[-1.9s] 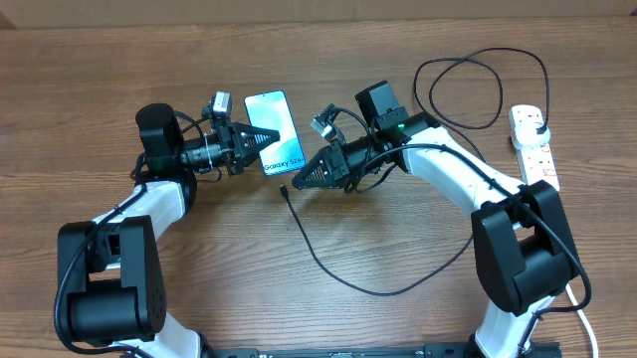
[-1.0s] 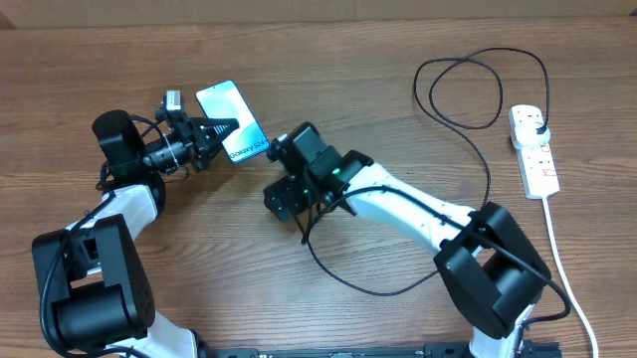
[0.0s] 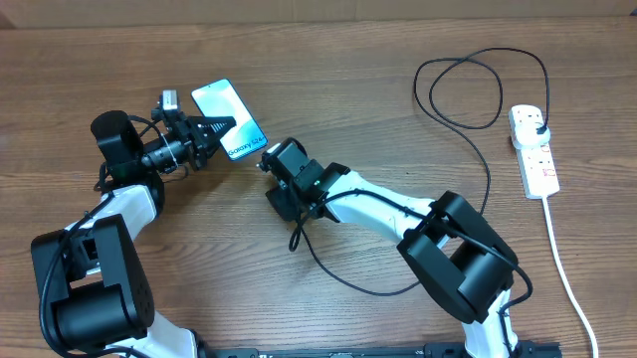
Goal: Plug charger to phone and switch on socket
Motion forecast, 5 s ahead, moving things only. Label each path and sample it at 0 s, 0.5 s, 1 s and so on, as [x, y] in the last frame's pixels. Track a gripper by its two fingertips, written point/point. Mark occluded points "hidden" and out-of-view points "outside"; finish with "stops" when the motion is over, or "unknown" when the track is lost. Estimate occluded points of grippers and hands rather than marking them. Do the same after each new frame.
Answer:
Galaxy smartphone: [229, 119] [226, 118] [221, 118] [223, 120] [246, 124] [256, 109] [280, 106] [299, 108] stops
black charger cable plug: hidden hidden hidden [286, 197] [290, 190] [308, 170] [327, 165] [335, 163] [329, 157] [325, 152] [325, 152]
robot's left gripper: [232, 122]/[232, 122] [228, 121]/[227, 120] [224, 120]/[224, 120] [225, 122]/[225, 122] [244, 128]/[244, 127] [262, 117]/[262, 116] [295, 113]/[295, 113] [302, 112]/[302, 112] stops
robot's right gripper: [276, 201]/[295, 187] [278, 196]/[293, 185] [288, 192]/[288, 191] [284, 200]/[284, 200] [293, 189]/[293, 189] [304, 174]/[304, 174] [342, 172]/[342, 172] [339, 166]/[339, 166] [331, 159]/[331, 159] [328, 154]/[328, 154] [327, 154]/[327, 154]

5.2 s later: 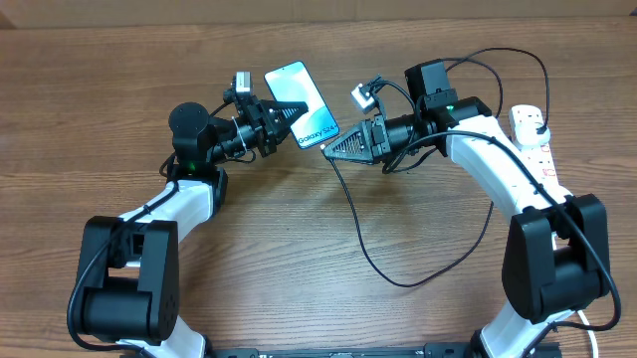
black charger cable plug: [325, 152] [325, 151] [325, 150] [324, 148] [324, 145] [324, 142] stops
robot's right gripper: [327, 154]/[327, 154] [327, 153]/[327, 153] [327, 151]/[327, 151] [327, 149]/[327, 149] [326, 147]/[326, 147] [325, 142]/[325, 142] [324, 137]/[324, 137] stops

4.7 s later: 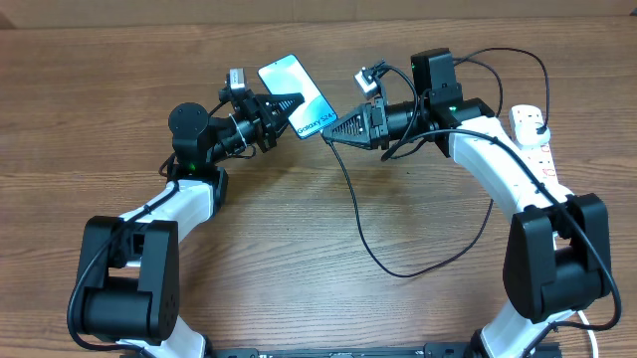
Galaxy smartphone: [298, 96] [298, 96] [299, 95] [294, 98] [293, 98] [292, 97] [291, 94] [290, 93] [290, 92] [295, 99] [316, 128]
black charger cable plug: [325, 137] [324, 139] [323, 141] [319, 145] [318, 144] [317, 142] [317, 139] [317, 138] [317, 137] [319, 145] [324, 179]
robot's left gripper: [303, 101]/[303, 101] [303, 101]/[303, 101] [304, 101]/[304, 101] [300, 106]/[300, 105] [299, 106]/[299, 105] [298, 103]/[298, 102] [298, 102]/[298, 102] [297, 99]/[297, 98] [298, 100]/[298, 99] [307, 112]/[307, 111] [317, 135]/[317, 135]
robot's right gripper: [326, 135]/[326, 135] [324, 137]/[324, 137] [323, 138]/[323, 138] [320, 142]/[320, 142] [320, 141]/[320, 141] [319, 137]/[319, 137] [319, 135]/[319, 135] [318, 130]/[318, 130] [318, 130]/[318, 130] [316, 123]/[319, 127] [328, 124]/[335, 127]

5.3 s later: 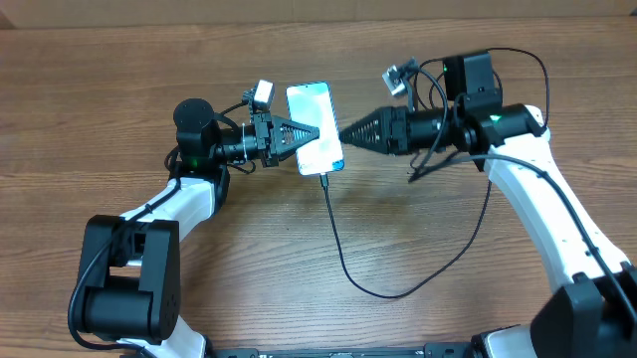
robot's left gripper: [317, 136]/[317, 136] [317, 134]/[317, 134] [317, 133]/[317, 133] [317, 133]/[317, 133] [316, 132]/[316, 132] [316, 132]/[316, 132] [317, 133]/[317, 133] [317, 134]/[317, 133] [317, 135]/[317, 135] [317, 135]/[317, 134] [328, 147]/[328, 147]
robot's right gripper: [344, 140]/[355, 140] [340, 182]/[351, 177] [326, 190]/[331, 185] [323, 188]/[327, 184] [322, 186]/[326, 182] [324, 184]/[327, 182] [326, 183]/[326, 183] [325, 182]/[325, 182] [325, 182]/[325, 182] [325, 181]/[325, 181] [331, 190]/[340, 189]

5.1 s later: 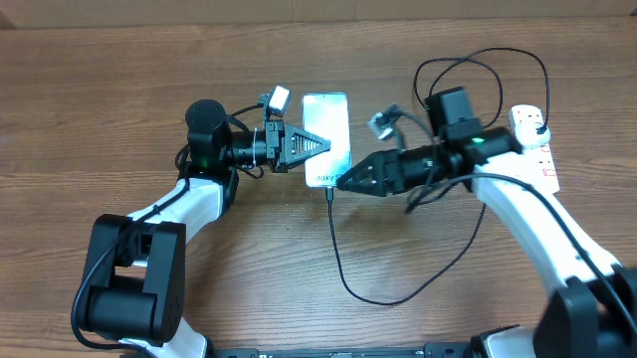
Galaxy smartphone: [326, 140] [324, 150] [319, 161] [316, 168] [315, 172] stops
black charger cable plug: [329, 194] [329, 199] [325, 206] [321, 211] [320, 213] stops
robot's left gripper: [328, 148]/[328, 148] [322, 162]/[323, 162] [316, 153]/[316, 153] [314, 169]/[315, 169] [296, 178]/[313, 172] [287, 183]/[314, 172] [267, 153]/[299, 141] [271, 131]/[315, 124] stops
robot's right gripper: [341, 185]/[352, 182] [370, 183]/[392, 171] [370, 184]/[396, 172] [371, 186]/[399, 175] [371, 188]/[400, 177] [372, 189]/[401, 178] [448, 136]/[483, 142] [572, 127]/[572, 127] [556, 141]/[556, 141] [553, 145]/[553, 145] [551, 148]/[551, 148]

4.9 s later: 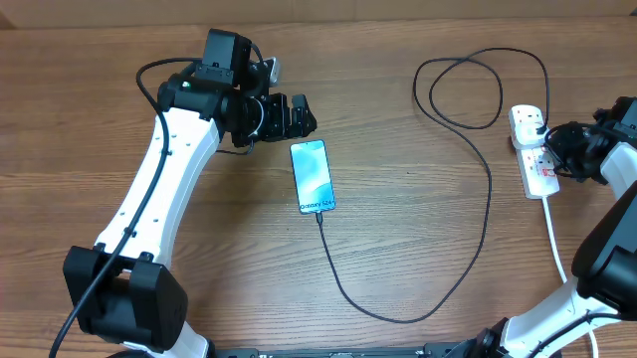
robot's left gripper: [271, 130]/[315, 123] [271, 129]/[315, 122] [271, 128]/[315, 121] [271, 128]/[315, 121] [271, 128]/[315, 121] [271, 132]/[315, 127] [262, 138]/[309, 138] [216, 175]/[275, 190] [203, 193]/[264, 205] [206, 190]/[266, 200] [195, 198]/[257, 209]
robot's right gripper: [551, 147]/[551, 147] [551, 148]/[551, 148] [546, 146]/[546, 146] [542, 149]/[542, 149] [518, 157]/[518, 157] [571, 153]/[571, 153] [510, 151]/[510, 151] [462, 215]/[491, 212] [449, 222]/[502, 216] stops

